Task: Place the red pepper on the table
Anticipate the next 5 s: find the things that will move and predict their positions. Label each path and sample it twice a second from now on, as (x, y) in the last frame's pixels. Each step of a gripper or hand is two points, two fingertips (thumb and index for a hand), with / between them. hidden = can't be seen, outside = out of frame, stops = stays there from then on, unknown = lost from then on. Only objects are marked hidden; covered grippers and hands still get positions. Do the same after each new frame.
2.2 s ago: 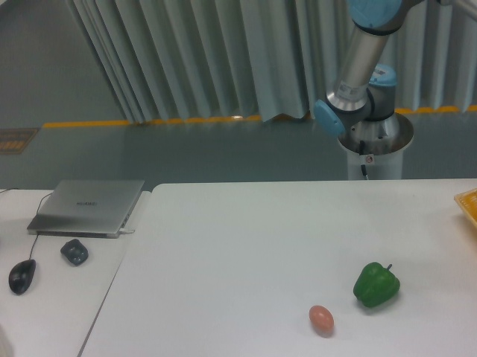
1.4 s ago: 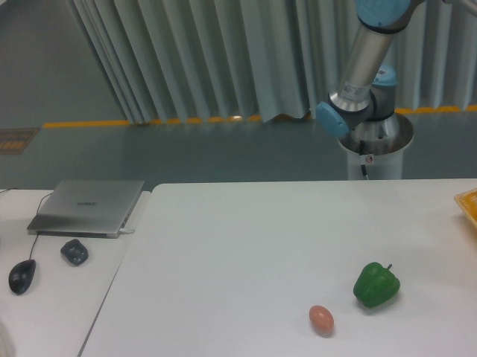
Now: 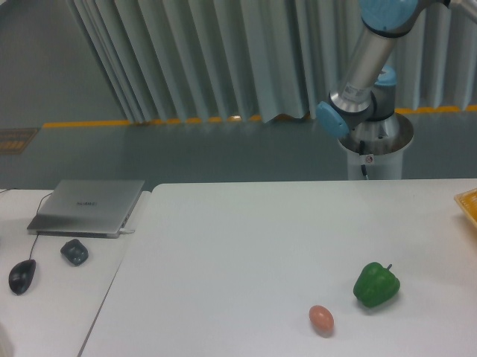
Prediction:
red bell pepper: hidden hidden hidden hidden (469, 231) (461, 245) (449, 258) (441, 264) (435, 270) stops
human hand on the left: outside outside (25, 82)/(18, 91) (121, 62)/(112, 75) (194, 49)/(183, 59) (207, 41)/(195, 47) outside outside outside outside outside
human hand on the right: outside outside outside outside (274, 19)/(276, 24) (269, 27)/(273, 31) (214, 47)/(220, 52) (123, 71)/(129, 80) (63, 88)/(72, 97) outside outside
gripper: outside outside outside outside outside/(475, 219) (471, 259)/(446, 248) (460, 266)/(436, 254) (456, 271)/(431, 258) (446, 278)/(420, 264) (453, 280)/(413, 259) (459, 280)/(417, 259)

